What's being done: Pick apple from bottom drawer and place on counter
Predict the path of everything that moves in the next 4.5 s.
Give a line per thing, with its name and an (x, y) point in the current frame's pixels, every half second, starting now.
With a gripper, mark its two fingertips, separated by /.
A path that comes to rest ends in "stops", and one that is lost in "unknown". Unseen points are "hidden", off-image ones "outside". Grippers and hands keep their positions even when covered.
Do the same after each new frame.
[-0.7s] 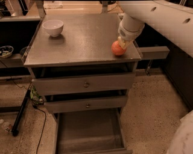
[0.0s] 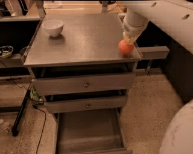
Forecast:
red apple: (126, 47) (129, 48) (132, 48) (132, 49) (130, 49) (129, 49) (129, 49) (117, 44) (104, 82) (94, 122)
robot gripper: (130, 45)/(127, 43) (133, 45)/(131, 43) (135, 45)/(134, 42) (134, 46)/(134, 43) (132, 47)/(133, 44) (130, 47)/(131, 44) (130, 47)/(131, 44) (123, 53)/(137, 40) (118, 55)/(140, 36) (115, 56)/(140, 33)

